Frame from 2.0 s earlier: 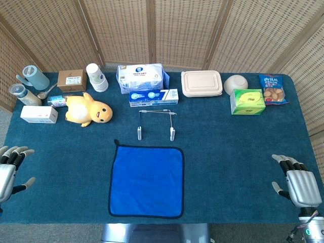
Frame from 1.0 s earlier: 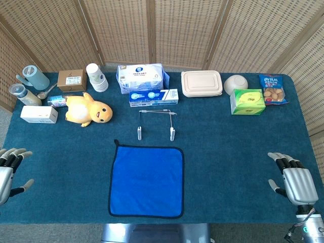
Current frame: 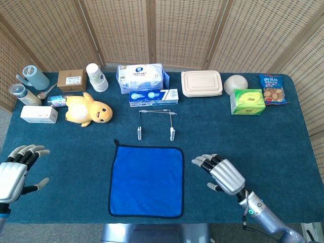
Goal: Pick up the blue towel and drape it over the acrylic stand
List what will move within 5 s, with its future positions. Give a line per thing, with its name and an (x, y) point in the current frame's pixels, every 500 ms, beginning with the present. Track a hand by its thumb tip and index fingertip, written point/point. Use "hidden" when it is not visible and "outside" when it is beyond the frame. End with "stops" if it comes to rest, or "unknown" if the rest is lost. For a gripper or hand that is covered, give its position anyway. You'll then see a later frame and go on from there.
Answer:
left hand: (48, 179)/(49, 151) (52, 178)/(54, 151) (55, 178)/(57, 151) (56, 178)/(58, 151) (55, 178)/(57, 151) (54, 179)/(55, 152) (52, 179)/(53, 153) (50, 180)/(51, 153) (49, 180)/(50, 153) (50, 180)/(53, 154) (62, 180)/(70, 158)
right hand: (208, 184)/(192, 161) (196, 183)/(177, 165) (188, 181)/(167, 166) (186, 180)/(164, 166) (183, 181)/(161, 167) (180, 181)/(158, 167) (176, 180)/(154, 168) (171, 179)/(152, 169) (167, 178)/(155, 174) (165, 178)/(159, 177) (164, 178)/(158, 177)

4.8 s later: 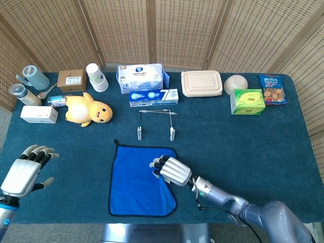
left hand: (53, 179)/(58, 155) (75, 181)/(87, 161) (89, 182)/(103, 164) (98, 181)/(113, 165) (104, 180)/(119, 164) (108, 180)/(123, 164) (111, 179)/(126, 164) (113, 178)/(127, 164) (117, 177)/(131, 165) (123, 177)/(136, 166) (123, 174)/(133, 168)
right hand: (164, 178)/(158, 177) (165, 178)/(159, 178) (166, 178)/(160, 178) (167, 178)/(161, 178) (167, 178)/(162, 177) (167, 177)/(162, 177) (168, 177)/(163, 176) (169, 176)/(164, 176) (170, 175)/(164, 174) (171, 173)/(165, 173) (171, 172)/(165, 171)

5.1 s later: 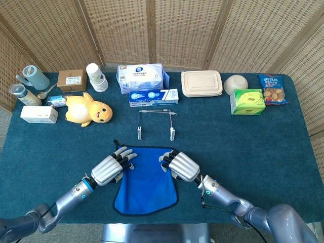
blue towel: (147, 180) (146, 180) (144, 177) (143, 166) (143, 141) (143, 124) (145, 117) (147, 116) (148, 117) (147, 118) (152, 118)
left hand: (123, 174)/(133, 169) (119, 173)/(125, 172) (115, 170)/(120, 169) (111, 159)/(117, 158) (105, 133)/(113, 131) (108, 111)/(116, 110) (115, 102)/(123, 101) (119, 100)/(126, 99) (120, 101)/(127, 100) (117, 104)/(124, 103) (120, 106)/(127, 104)
right hand: (172, 172)/(166, 171) (170, 174)/(164, 173) (168, 171)/(162, 171) (170, 159)/(163, 156) (176, 133)/(168, 128) (176, 113)/(169, 109) (175, 104)/(168, 100) (175, 103)/(169, 100) (176, 105)/(169, 101) (176, 107)/(170, 104) (180, 106)/(174, 103)

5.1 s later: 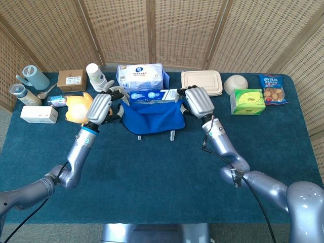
blue towel: (153, 117) (156, 117) (156, 117) (154, 117) (153, 119) (151, 121) stops
left hand: (121, 106)/(129, 105) (124, 105)/(131, 104) (124, 106)/(130, 105) (121, 108)/(128, 106) (117, 111)/(126, 95) (111, 112)/(120, 89) (111, 116)/(119, 90) (110, 117)/(119, 93) (105, 119)/(114, 94) (98, 120)/(106, 94) (86, 125)/(91, 96)
right hand: (182, 105)/(176, 102) (185, 104)/(179, 101) (185, 104)/(179, 101) (185, 108)/(179, 104) (187, 113)/(180, 103) (186, 115)/(178, 100) (187, 115)/(179, 99) (190, 116)/(180, 98) (195, 116)/(181, 99) (202, 117)/(187, 100) (216, 121)/(200, 101)

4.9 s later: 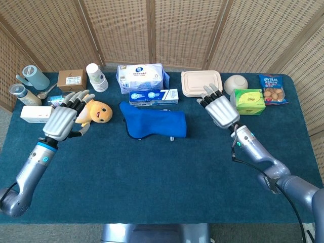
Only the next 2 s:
left hand: (89, 124)/(94, 96) (76, 130)/(76, 99) (55, 150)/(57, 130) (46, 168)/(48, 154) (44, 176)/(47, 162)
right hand: (214, 120)/(197, 101) (223, 124)/(210, 104) (240, 134)/(235, 113) (259, 150)/(258, 128) (276, 162)/(277, 139)

